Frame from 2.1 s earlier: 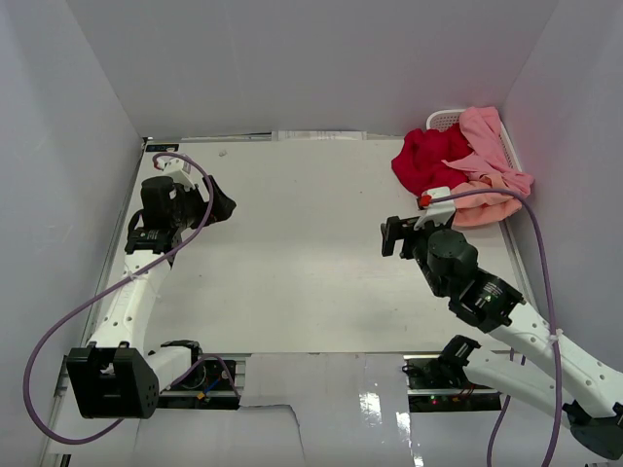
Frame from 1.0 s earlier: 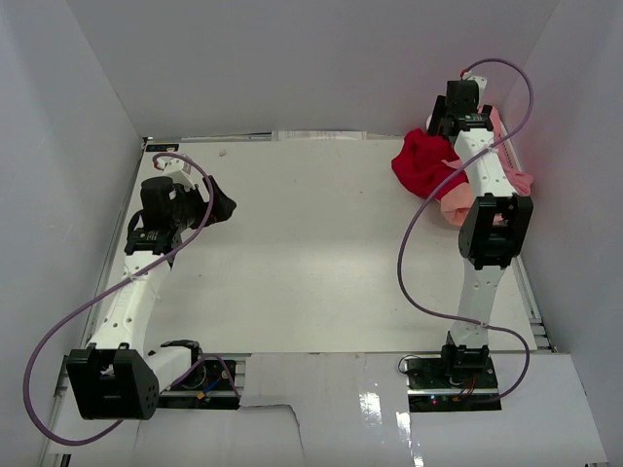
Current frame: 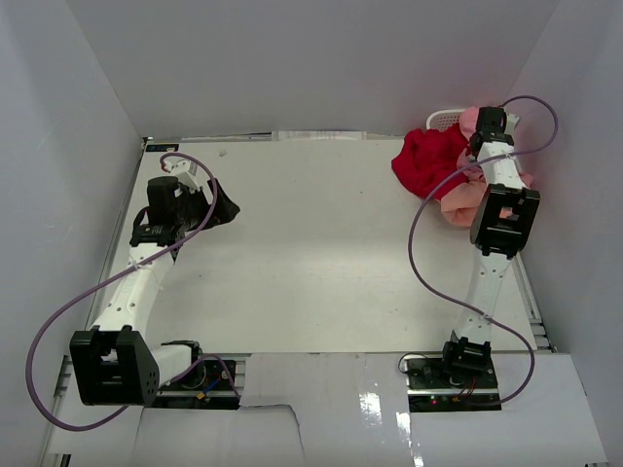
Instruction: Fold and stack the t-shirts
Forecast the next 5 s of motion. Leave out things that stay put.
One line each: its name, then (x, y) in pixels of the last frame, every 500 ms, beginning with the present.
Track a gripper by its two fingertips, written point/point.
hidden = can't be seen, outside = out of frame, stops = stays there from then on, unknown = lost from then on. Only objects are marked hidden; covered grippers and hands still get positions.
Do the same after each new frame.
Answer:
pink t-shirt: (489, 153) (444, 166) (393, 183) (303, 266) (326, 292) (345, 313) stops
robot's left gripper: (212, 215)/(238, 208) (212, 214)/(238, 208) (206, 212)/(233, 205) (195, 212)/(224, 203) (193, 214)/(221, 204) (195, 217)/(223, 207) (198, 218)/(226, 209) stops
robot's right gripper: (485, 168)/(485, 168) (456, 95)/(456, 95) (336, 141)/(336, 141) (326, 180)/(326, 180) (330, 181)/(330, 181) (346, 201)/(366, 197) (369, 243)/(385, 240) (358, 240)/(374, 237) (363, 229)/(374, 229) (357, 231)/(367, 231) (359, 235)/(369, 236)

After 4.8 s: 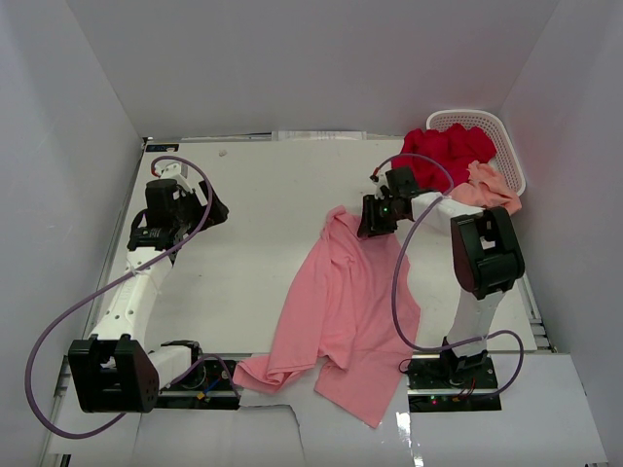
pink t-shirt: (345, 313) (345, 313) (345, 313) (342, 292) (346, 272) (349, 267) (349, 268) (349, 268) (349, 268) (336, 247) (317, 216)
robot's left gripper: (199, 219)/(227, 209) (200, 219)/(227, 209) (200, 219)/(228, 209) (236, 218)/(261, 216) (282, 232)/(305, 242) (311, 266)/(329, 285) (307, 274)/(324, 291) (311, 280)/(326, 296) (315, 287)/(328, 299) (320, 288)/(320, 288) (258, 194)/(258, 194)
robot's right gripper: (359, 234)/(368, 235) (358, 238)/(367, 238) (361, 237)/(361, 237) (356, 156)/(356, 156) (384, 150)/(384, 150) (378, 168)/(378, 168) (378, 170)/(378, 170) (378, 171)/(378, 171) (378, 171)/(378, 171) (378, 171)/(378, 171) (379, 179)/(379, 179)

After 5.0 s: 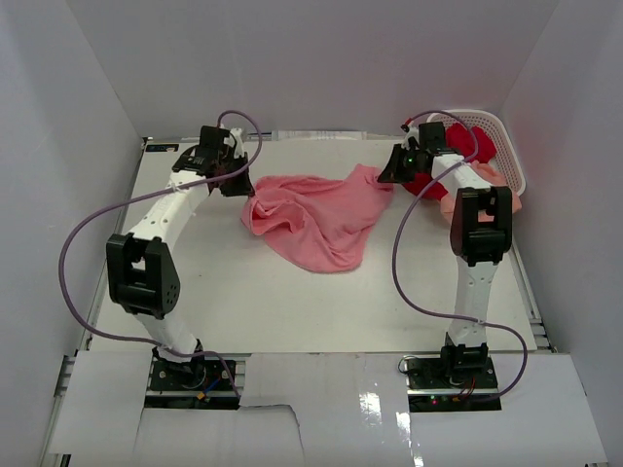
pink t-shirt: (317, 216) (314, 212) (310, 203) (305, 213) (305, 237) (314, 285) (315, 315) (306, 309) (304, 293) (300, 289) (300, 289)
robot's left gripper: (256, 194)/(256, 194) (275, 208)/(275, 208) (268, 167)/(269, 167) (211, 117)/(211, 117) (191, 162)/(191, 162) (158, 204)/(158, 204) (224, 207)/(224, 207) (252, 216)/(252, 216) (263, 198)/(263, 198) (220, 193)/(241, 179) (226, 180)/(250, 169)
robot's right gripper: (379, 180)/(379, 180) (377, 175)/(377, 175) (376, 145)/(376, 145) (433, 113)/(433, 113) (441, 217)/(441, 217) (510, 273)/(510, 273) (410, 204)/(410, 204) (384, 224)/(384, 224) (382, 203)/(382, 203) stops

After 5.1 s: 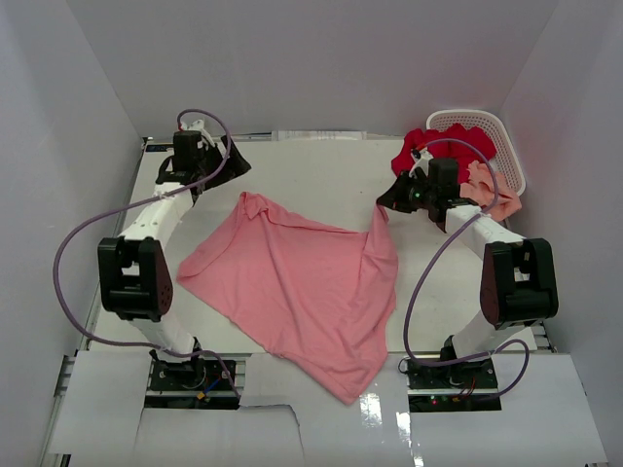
robot's left gripper: (226, 177)/(250, 167) (239, 211)/(258, 200) (251, 222)/(265, 211) (254, 223)/(264, 214) (252, 222)/(261, 213) (248, 219)/(255, 211) (252, 213)/(254, 212) (252, 209)/(252, 209) (232, 165)/(232, 165) (232, 194)/(241, 185) (227, 202)/(237, 190)

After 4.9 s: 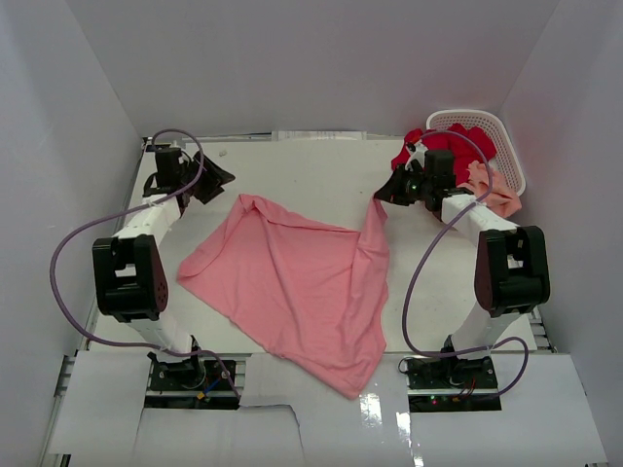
pink t-shirt: (297, 287) (297, 287) (297, 287) (297, 287) (297, 287) (297, 287) (297, 287) (296, 284) (293, 272) (290, 254) (288, 245)
robot's left gripper: (224, 190)/(234, 178) (233, 215)/(244, 200) (244, 222)/(250, 203) (247, 216)/(250, 195) (255, 206)/(257, 197) (252, 207)/(254, 197) (247, 207)/(249, 197) (247, 199)/(247, 199) (220, 159)/(220, 159) (204, 159)/(204, 159) (204, 148)/(204, 148)
robot's right gripper: (376, 196)/(376, 196) (376, 199)/(376, 199) (376, 200)/(376, 200) (376, 199)/(376, 199) (376, 199)/(376, 199) (376, 199)/(376, 199) (376, 199)/(376, 199) (376, 199)/(376, 199) (393, 198)/(393, 198) (389, 178)/(389, 178) (377, 168)/(377, 168)

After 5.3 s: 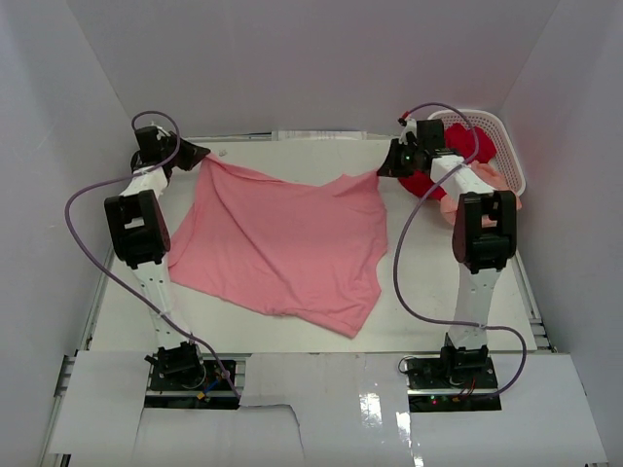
pink t-shirt: (286, 243) (303, 241) (322, 240) (348, 247) (315, 237) (324, 257) (338, 284) (328, 280) (318, 277) (299, 267) (298, 276)
robot's left gripper: (208, 150)/(208, 150) (187, 139)/(187, 139) (177, 176)/(177, 176) (170, 171)/(170, 171) (149, 166)/(149, 166) (114, 150)/(114, 150) (107, 182)/(107, 182) (92, 188)/(92, 188) (116, 195)/(116, 195) (155, 204)/(155, 204) (188, 231)/(188, 231)
robot's right gripper: (379, 173)/(379, 173) (393, 154)/(393, 154) (428, 183)/(428, 183) (458, 152)/(458, 152) (453, 153)/(453, 153) (524, 200)/(524, 200) (527, 209)/(527, 209) (528, 224)/(528, 224) (465, 165)/(465, 165) (402, 144)/(402, 144) (377, 165)/(377, 165)

